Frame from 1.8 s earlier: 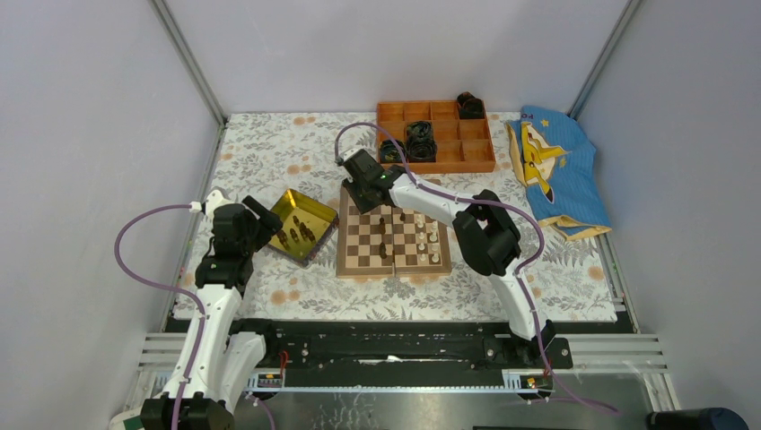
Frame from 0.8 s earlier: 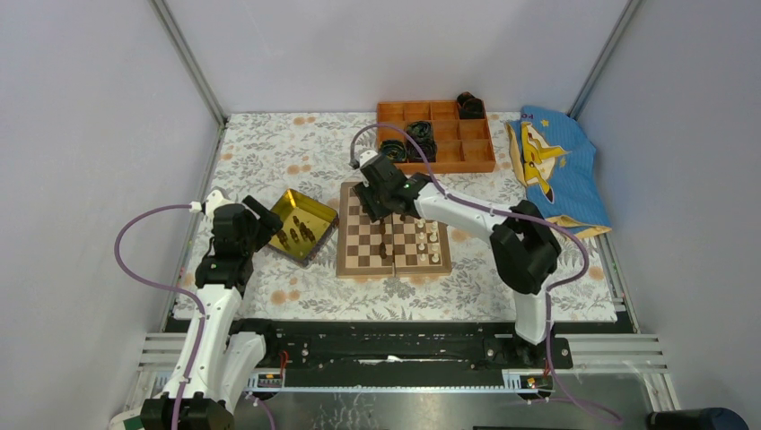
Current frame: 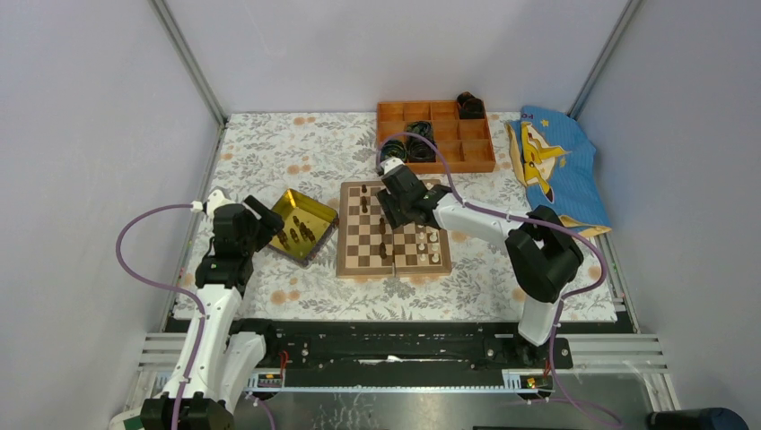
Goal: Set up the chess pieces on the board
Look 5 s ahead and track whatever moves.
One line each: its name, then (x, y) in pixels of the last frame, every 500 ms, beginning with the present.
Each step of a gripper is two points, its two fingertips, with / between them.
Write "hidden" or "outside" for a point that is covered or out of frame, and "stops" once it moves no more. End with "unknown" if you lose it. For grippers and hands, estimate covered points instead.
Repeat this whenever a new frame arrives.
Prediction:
robot's right gripper: (393, 218)/(408, 210) (396, 213)/(411, 206) (397, 212)/(409, 207) (398, 215)/(407, 211) (401, 215)/(404, 214) (402, 215)/(404, 214) (394, 197)/(396, 196) (372, 203)/(374, 202) (366, 212)/(368, 210) stops

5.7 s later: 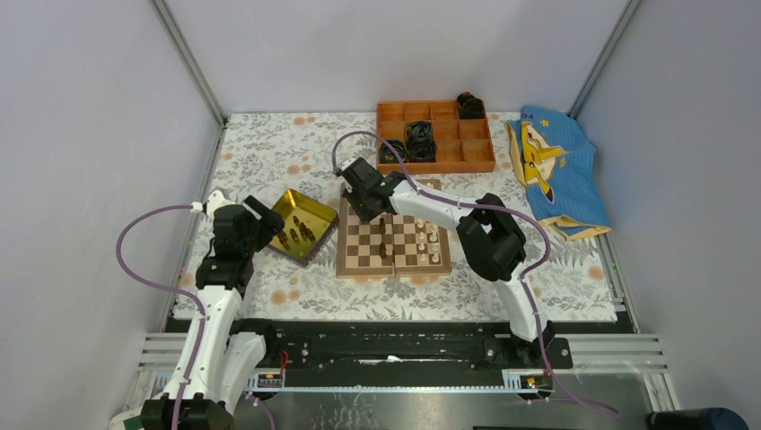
robot's right gripper: (362, 217)/(364, 216) (361, 218)/(365, 216) (359, 217)/(365, 213) (358, 218)/(365, 213) (357, 216)/(364, 211) (364, 214)/(372, 208) (375, 217)/(385, 210) (377, 220)/(387, 213) (378, 220)/(388, 213) (377, 218)/(383, 215) (379, 216)/(379, 216)

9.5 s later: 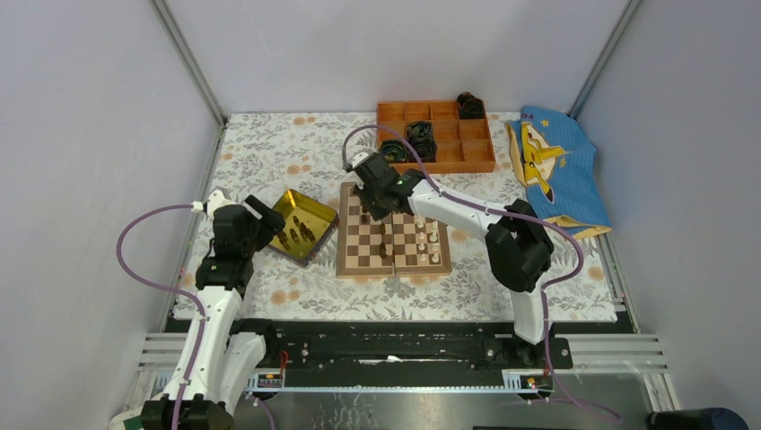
robot's right gripper: (373, 213)/(376, 211) (358, 229)/(360, 226) (345, 245)/(347, 243) (345, 254)/(348, 252) (350, 259)/(352, 257) (348, 263)/(353, 257) (346, 264)/(352, 257) (344, 259)/(351, 252) (350, 234)/(357, 227) (375, 215)/(384, 209) (377, 217)/(387, 211)

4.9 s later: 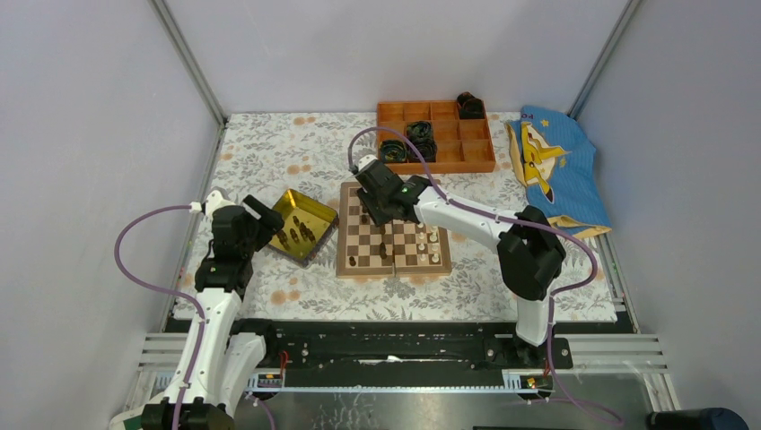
dark chess piece: (382, 228) (382, 228) (382, 228) (382, 228) (382, 226) hidden hidden (354, 246) stops
robot's right gripper: (377, 216)/(386, 210) (378, 224)/(387, 218) (378, 226)/(386, 220) (380, 225)/(384, 223) (379, 225)/(383, 222) (367, 229)/(371, 227) (356, 241)/(359, 239) (351, 243)/(354, 240) stops

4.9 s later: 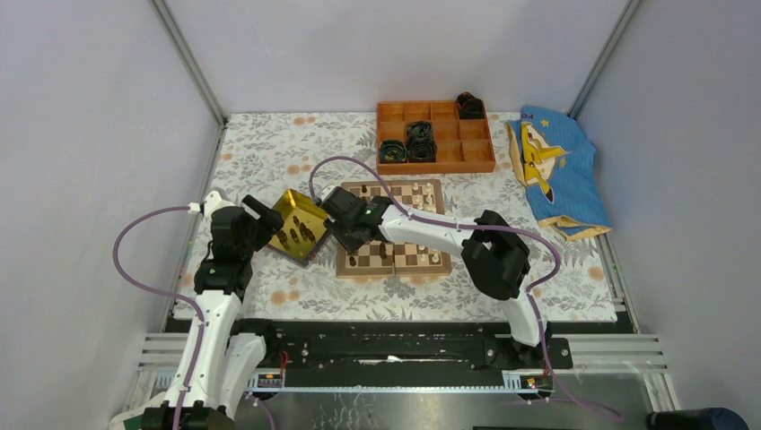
robot's right gripper: (347, 246)/(354, 240) (347, 244)/(354, 238) (348, 233)/(356, 226) (374, 232)/(383, 225) (378, 238)/(388, 232) (378, 242)/(388, 236) (379, 244)/(388, 238) (381, 244)/(387, 241) (382, 242)/(384, 240) (377, 234)/(379, 233) (360, 216)/(363, 214)

